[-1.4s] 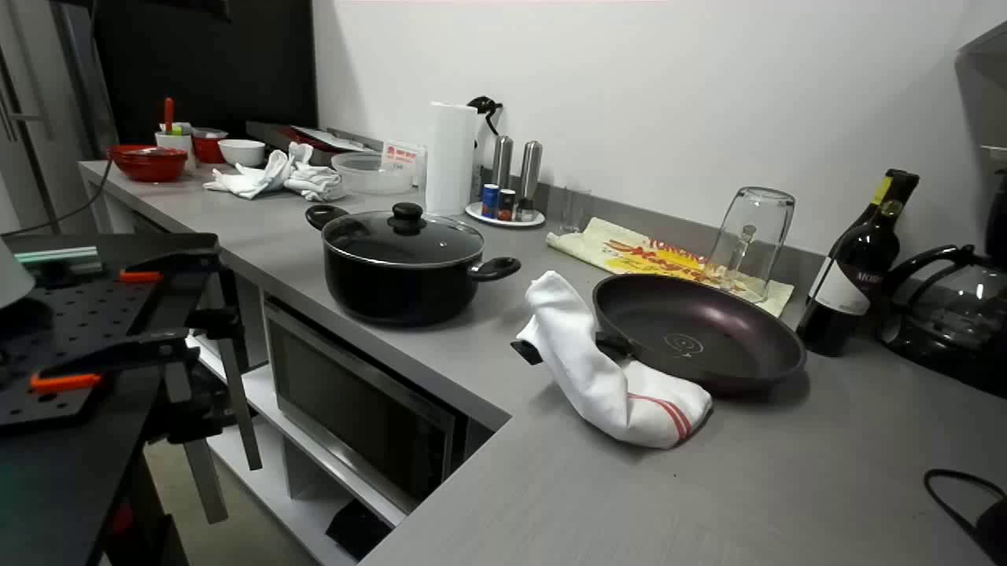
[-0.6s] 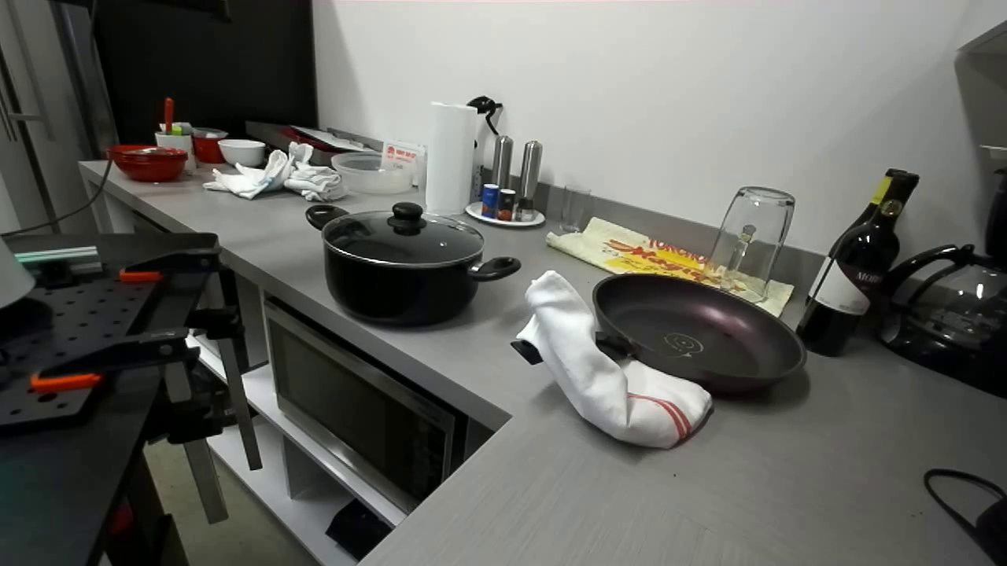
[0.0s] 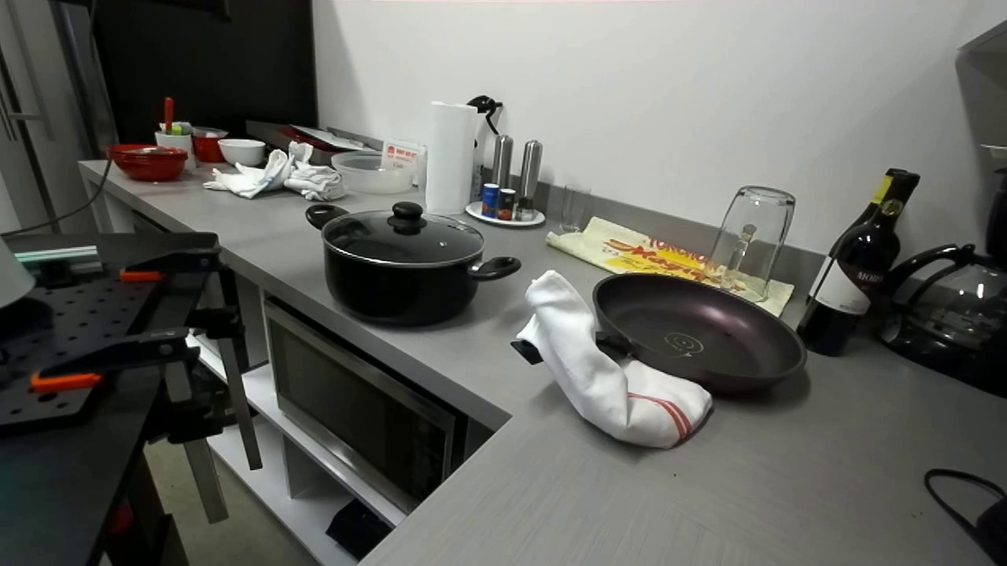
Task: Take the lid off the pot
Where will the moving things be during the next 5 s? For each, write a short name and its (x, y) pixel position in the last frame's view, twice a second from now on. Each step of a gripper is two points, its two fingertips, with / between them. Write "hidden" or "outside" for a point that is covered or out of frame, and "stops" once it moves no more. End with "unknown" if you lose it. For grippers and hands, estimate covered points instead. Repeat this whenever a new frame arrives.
glass lid with black knob: (403, 236) (403, 236) (403, 236) (403, 236) (403, 236) (403, 236) (401, 234) (402, 233) (397, 212) (421, 188) (450, 164)
gripper: outside (421, 89)/(403, 84) (431, 150)/(409, 136) (422, 188)/(400, 170) (416, 213)/(393, 193) (416, 225)/(394, 204) (415, 226)/(402, 214) (414, 225)/(402, 213) (409, 201)/(396, 191) (423, 172)/(407, 164) (461, 150)/(443, 145)

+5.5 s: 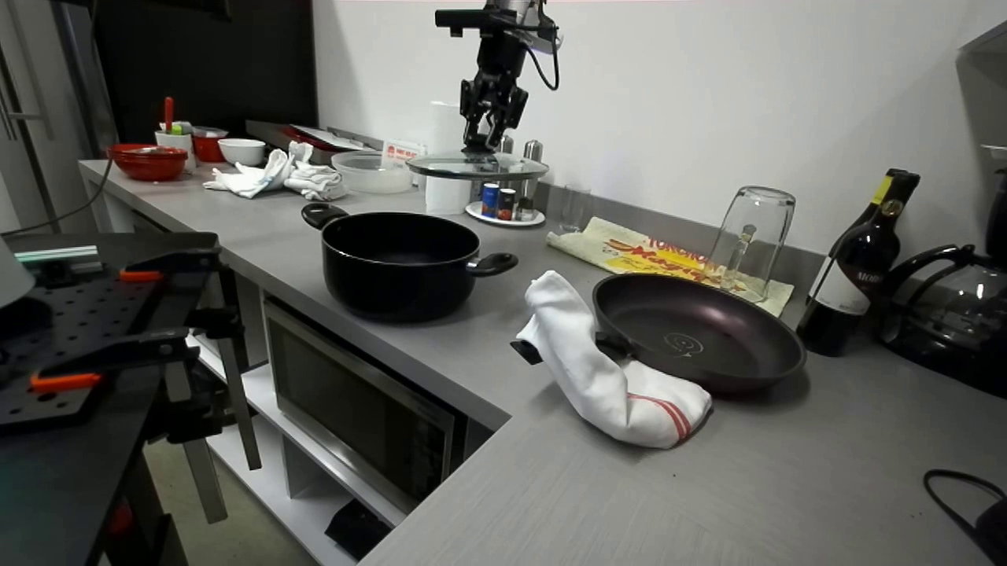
glass lid with black knob: (477, 165) (494, 181) (505, 192) (506, 212) (499, 238) (491, 253) stops
gripper: (489, 153)/(471, 149) (507, 169)/(489, 164) (517, 180)/(499, 174) (519, 201)/(501, 195) (511, 228)/(493, 221) (504, 241)/(487, 233) stops

